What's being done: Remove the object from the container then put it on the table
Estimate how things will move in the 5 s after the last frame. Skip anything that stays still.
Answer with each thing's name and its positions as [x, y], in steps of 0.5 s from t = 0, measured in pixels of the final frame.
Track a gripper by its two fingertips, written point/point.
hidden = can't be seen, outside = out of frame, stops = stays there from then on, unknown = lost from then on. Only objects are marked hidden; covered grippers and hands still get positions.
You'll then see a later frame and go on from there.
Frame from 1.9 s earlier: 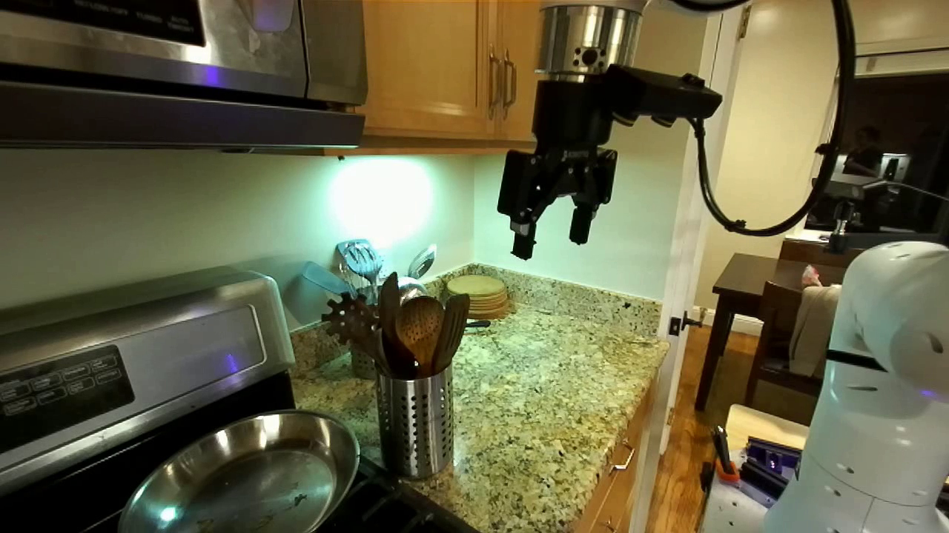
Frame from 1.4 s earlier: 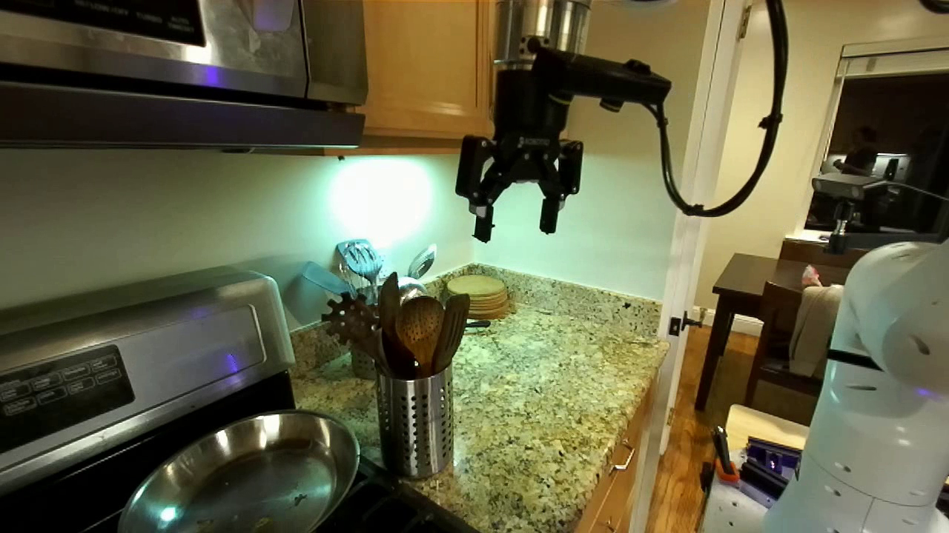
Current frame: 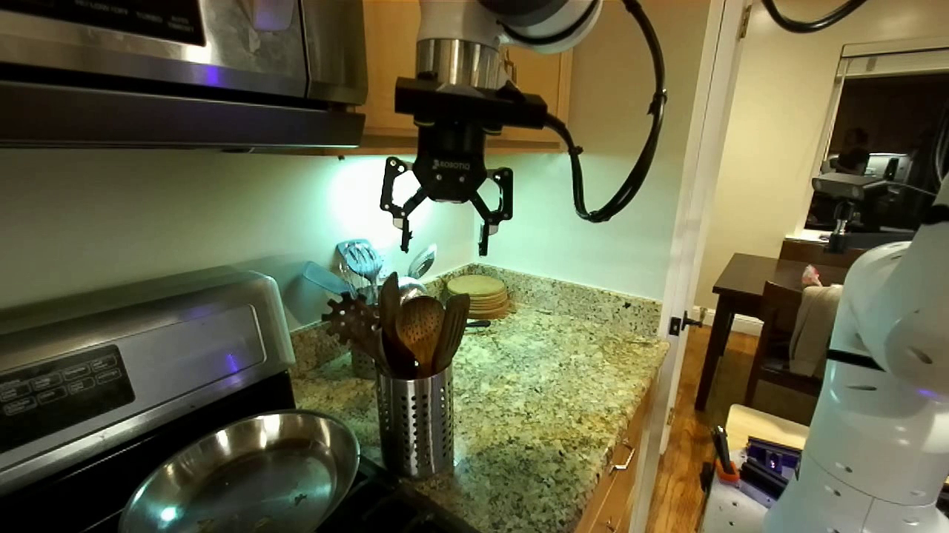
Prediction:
dark wooden spatula: [400, 360] [400, 360] [400, 360] [400, 360] [400, 360] [398, 360] [387, 363] [389, 362] [403, 359] [418, 351] [419, 327]
gripper: [478, 252]/[409, 247] [467, 260]/[403, 249] [462, 272]/[404, 256] [448, 282]/[392, 263] [436, 295]/[380, 276] [409, 300]/[380, 289] [389, 293]/[382, 290] [389, 294]/[384, 292] [411, 296]/[406, 294] [426, 288]/[421, 287] [425, 254]/[420, 253]

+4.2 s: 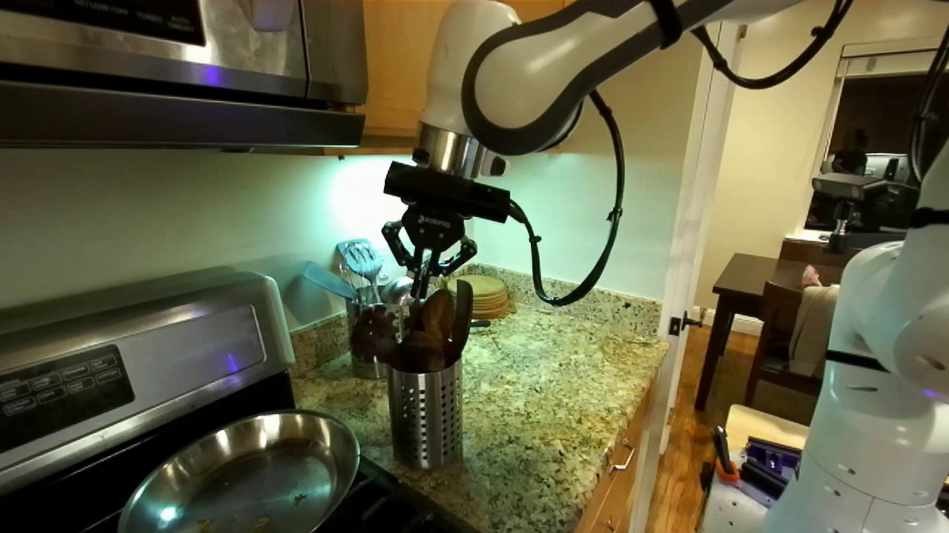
dark wooden spatula: [414, 357] [420, 346] [418, 314] [430, 262] [443, 209] [457, 176] [479, 221] [501, 266] [527, 312] [538, 349] [536, 353]
gripper: [421, 293]/[416, 292] [425, 277]/[420, 276] [426, 238]/[421, 237] [438, 187]/[433, 185] [454, 115]/[449, 112] [479, 99]/[474, 96] [509, 127]/[505, 125] [524, 199]/[521, 197] [546, 250]/[543, 248] [551, 286]/[548, 285] [550, 290]/[547, 288]

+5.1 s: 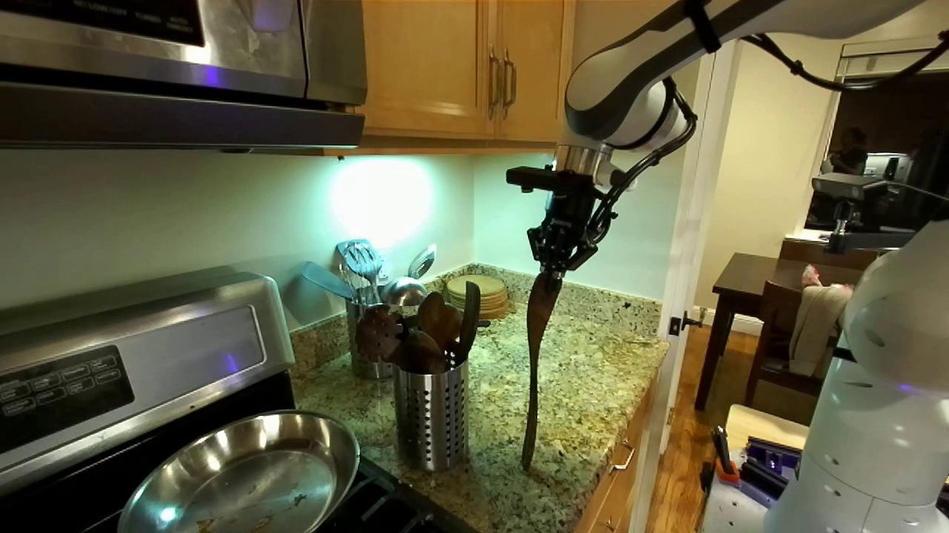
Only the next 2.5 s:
dark wooden spatula: [535, 354] [535, 351] [534, 348] [529, 350] [522, 364] [519, 387]
gripper: [550, 290]/[547, 288] [552, 293]/[549, 292] [562, 290]/[560, 289] [559, 303]/[557, 302] [557, 328]/[555, 327] [563, 335]/[552, 331]

